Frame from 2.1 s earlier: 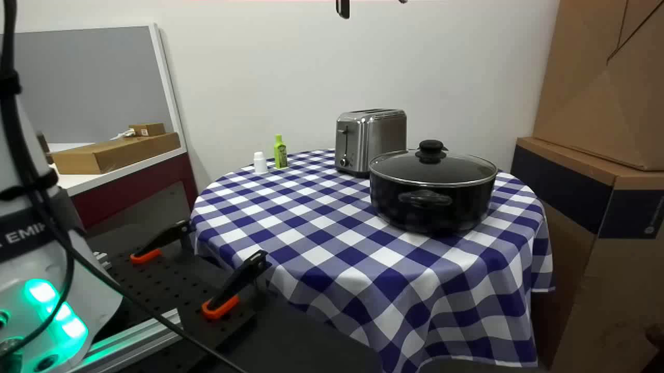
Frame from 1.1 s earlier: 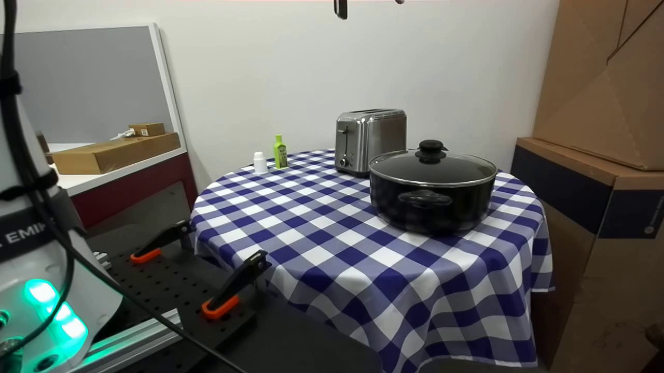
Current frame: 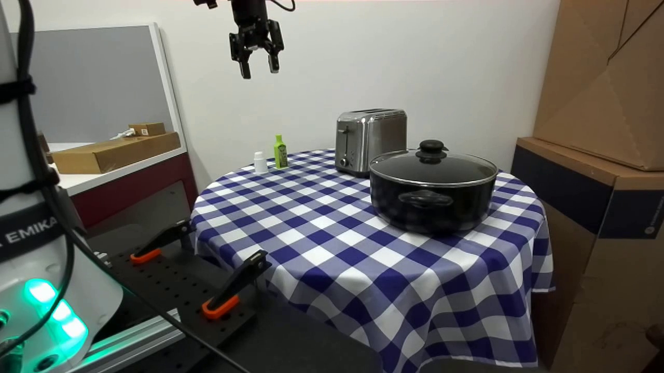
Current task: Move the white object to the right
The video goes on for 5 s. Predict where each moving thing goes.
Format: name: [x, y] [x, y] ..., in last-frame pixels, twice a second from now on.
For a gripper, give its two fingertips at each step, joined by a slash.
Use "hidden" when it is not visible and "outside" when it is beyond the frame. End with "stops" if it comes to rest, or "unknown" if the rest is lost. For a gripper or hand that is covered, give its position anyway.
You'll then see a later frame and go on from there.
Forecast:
gripper: [276, 74]/[250, 79] [247, 111]/[225, 114] [241, 127]/[220, 128] [245, 127]/[224, 128] [245, 129]/[224, 130] [255, 134]/[235, 135] [260, 148]/[240, 148] [259, 155]/[240, 155] [263, 158]/[245, 157] [264, 161]/[250, 160] [263, 163]/[256, 162]

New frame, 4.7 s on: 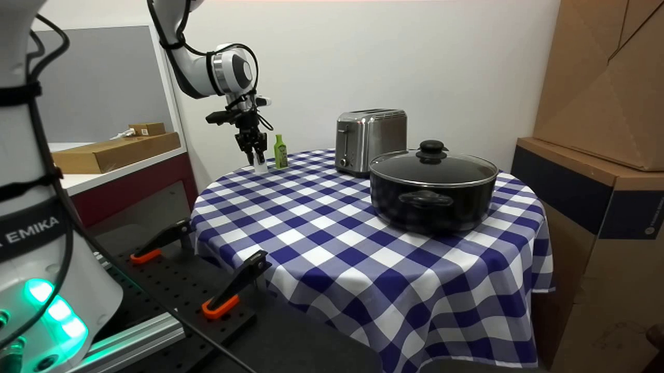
small white plastic cup: [260, 163] [263, 162] [266, 156] [272, 150] [289, 151] [309, 167] [338, 183] [350, 198] [358, 216] [362, 230] [366, 234]
gripper: [262, 163]/[252, 162] [264, 163]/[257, 162] [267, 157]/[259, 156] [272, 150]/[265, 149] [289, 150]/[282, 150] [309, 167]/[303, 166] [337, 186]/[333, 183] [347, 199]/[344, 195] [357, 219]/[354, 214] [360, 232]/[358, 226] [364, 239]/[362, 226]

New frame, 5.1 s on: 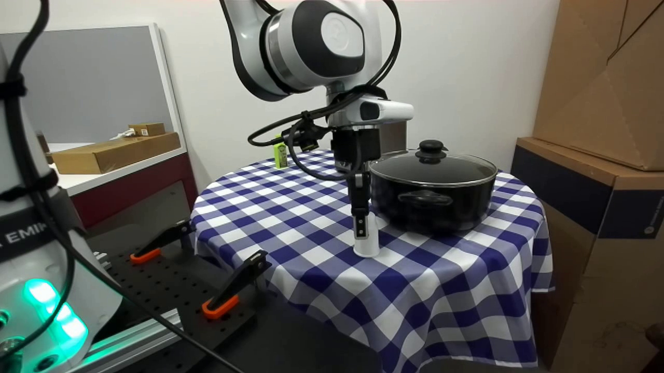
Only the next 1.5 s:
gripper: [364, 238]/[362, 225] [366, 223]/[358, 209] [356, 175]/[335, 170] [308, 127]/[285, 122]

